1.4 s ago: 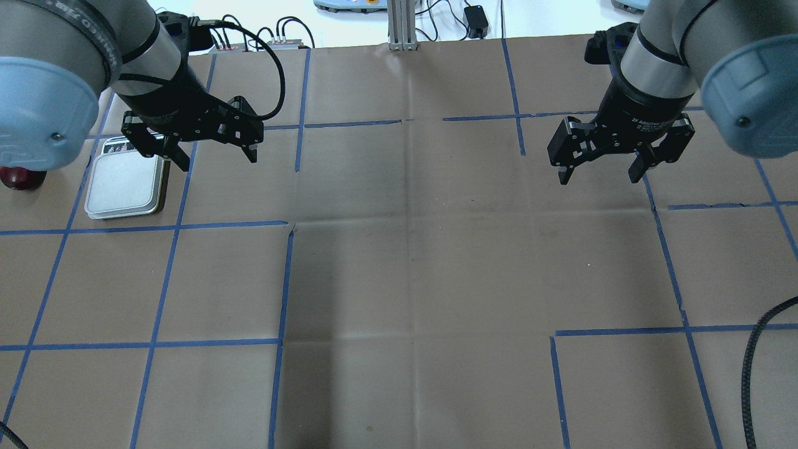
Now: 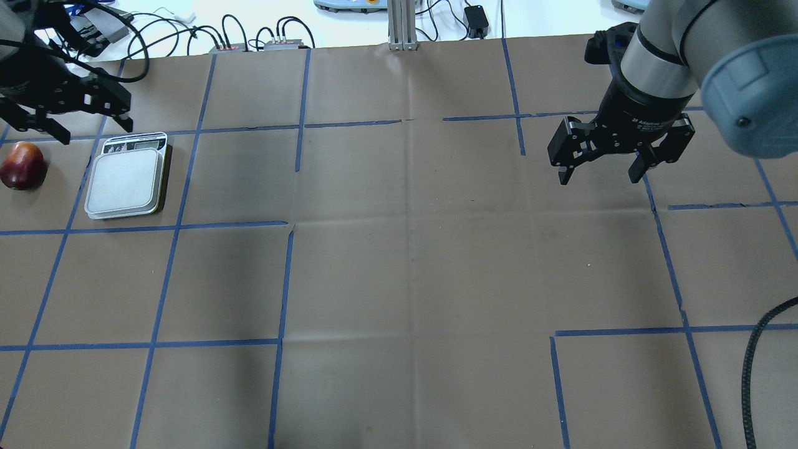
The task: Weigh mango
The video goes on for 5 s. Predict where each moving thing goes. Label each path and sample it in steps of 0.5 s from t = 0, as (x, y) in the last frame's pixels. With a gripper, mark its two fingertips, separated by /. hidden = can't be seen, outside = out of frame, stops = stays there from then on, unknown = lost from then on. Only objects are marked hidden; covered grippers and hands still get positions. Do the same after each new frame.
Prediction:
dark red mango: (22, 166) (22, 166) (22, 166) (22, 166) (22, 166) (23, 166) (15, 158) (10, 141) (54, 144) (93, 158) (105, 163)
left gripper: (65, 141)/(130, 130) (4, 121)/(31, 108) outside outside outside (4, 162)/(46, 157) (4, 153)/(32, 148) (2, 135)/(29, 129) (34, 138)/(75, 132) (74, 152)/(113, 147) (89, 158)/(125, 153)

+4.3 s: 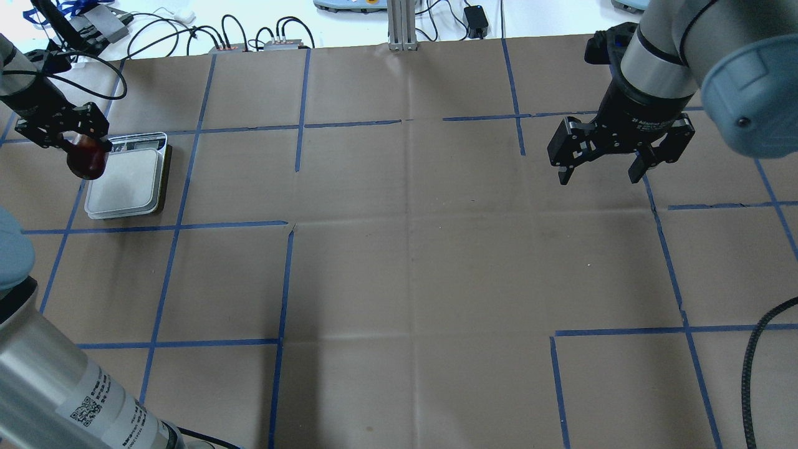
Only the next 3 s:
dark red mango: (87, 156) (100, 161) stops
left gripper: (69, 150)/(107, 145) (83, 156)/(120, 151) (85, 155)/(125, 148) (58, 138)/(108, 126) (65, 133)/(122, 119) (129, 152)/(190, 135) (181, 168)/(246, 148)

